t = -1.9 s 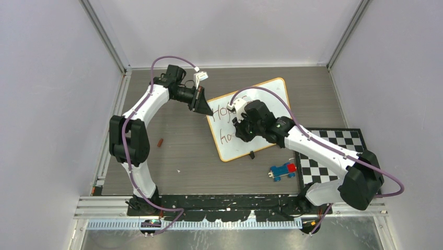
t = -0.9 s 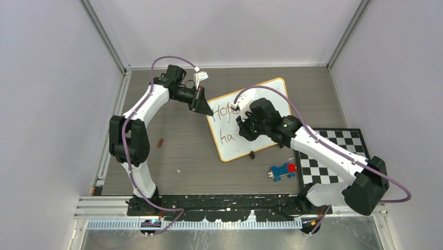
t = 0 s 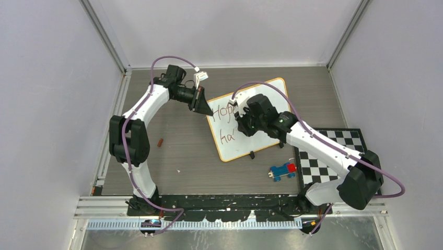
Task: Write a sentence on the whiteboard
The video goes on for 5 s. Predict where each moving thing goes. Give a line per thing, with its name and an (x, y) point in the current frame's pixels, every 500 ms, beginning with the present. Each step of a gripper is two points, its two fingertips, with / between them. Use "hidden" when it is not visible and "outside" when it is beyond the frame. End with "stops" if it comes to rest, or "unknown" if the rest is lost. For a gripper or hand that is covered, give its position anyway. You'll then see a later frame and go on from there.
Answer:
red-ink marker: (241, 126) (242, 129) (238, 137) (238, 135) (241, 131) (243, 130) (243, 132) (244, 131) (244, 130) (246, 124) (247, 129)
robot's right gripper: (240, 128)/(241, 127) (241, 132)/(242, 131) (239, 146)/(240, 144) (240, 135)/(242, 134) (242, 134)/(243, 132) (243, 132)/(245, 131) (242, 137)/(244, 135) (242, 135)/(243, 134) (245, 132)/(246, 131) (247, 124)/(248, 123) (247, 132)/(249, 131)

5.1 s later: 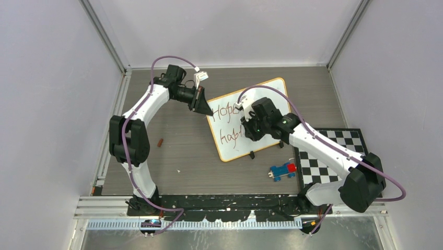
red-ink marker: (247, 131) (242, 135) (248, 129) (250, 127) (251, 129) (247, 130) (253, 126) stops
robot's right gripper: (247, 134)/(249, 133) (242, 139)/(243, 138) (247, 132)/(249, 131) (250, 130)/(252, 129) (250, 133)/(251, 132) (247, 135)/(248, 133) (252, 130)/(254, 128) (253, 128)/(254, 127) (254, 131)/(256, 130) (256, 123)/(257, 122) (256, 128)/(257, 127)

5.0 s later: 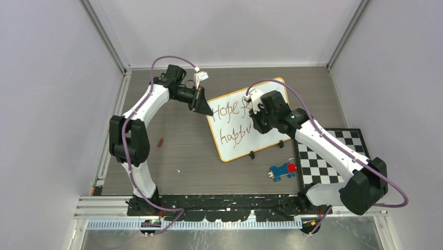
red-ink marker: (255, 123) (254, 131) (251, 129) (262, 127) (270, 127) (270, 126) (269, 124) (269, 121) (269, 120) stops
robot's right gripper: (256, 126)/(257, 125) (252, 139)/(253, 138) (250, 134)/(251, 133) (259, 130)/(260, 129) (266, 129)/(268, 128) (268, 129)/(269, 128) (266, 126)/(268, 126) (267, 122)/(268, 121) (267, 122)/(269, 121) (266, 121)/(267, 120) (263, 122)/(264, 121)

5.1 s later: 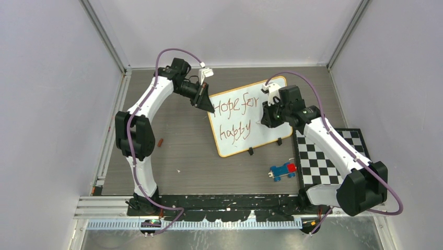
robot's right gripper: (263, 122)/(264, 121) (263, 124)/(265, 123) (266, 121)/(267, 121) (267, 113)/(268, 112) (266, 118)/(268, 117) (267, 125)/(269, 124) (269, 120)/(271, 119) (268, 118)/(270, 117) (267, 120)/(269, 120) (269, 122)/(270, 122) (269, 117)/(271, 116)

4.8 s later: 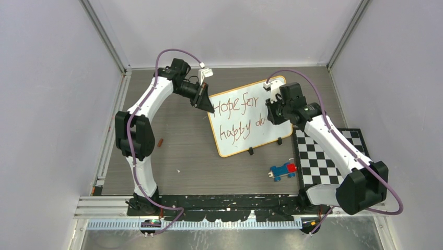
red-ink marker: (270, 117) (270, 120) (271, 119) (272, 115) (272, 115) (273, 117) (275, 115) (276, 117) (274, 122) (276, 121) (280, 117)
robot's right gripper: (270, 118)/(271, 117) (270, 120)/(271, 119) (271, 121)/(273, 120) (272, 117)/(273, 116) (271, 116)/(273, 115) (273, 119)/(274, 118) (274, 116)/(276, 116) (275, 115)/(276, 115) (274, 126)/(275, 125) (270, 124)/(272, 124) (279, 118)/(280, 118)

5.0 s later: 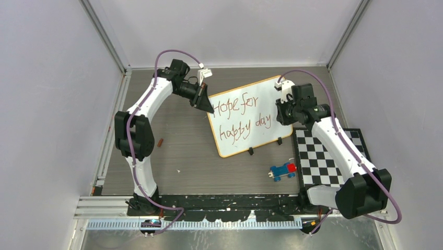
robot's left gripper: (214, 111)/(214, 111) (214, 111)/(214, 111) (214, 111)/(214, 111) (214, 111)/(214, 111) (214, 111)/(214, 111) (214, 111)/(214, 111) (214, 111)/(214, 111) (214, 111)/(214, 111) (214, 111)/(214, 111) (212, 111)/(214, 112) (200, 99)/(206, 104)
robot's right gripper: (279, 119)/(280, 118) (279, 114)/(281, 113) (277, 114)/(278, 113) (277, 116)/(278, 115) (281, 116)/(283, 115) (279, 121)/(281, 120) (276, 120)/(277, 119) (282, 120)/(283, 119) (283, 120)/(284, 119) (281, 120)/(283, 119) (271, 115)/(273, 114)

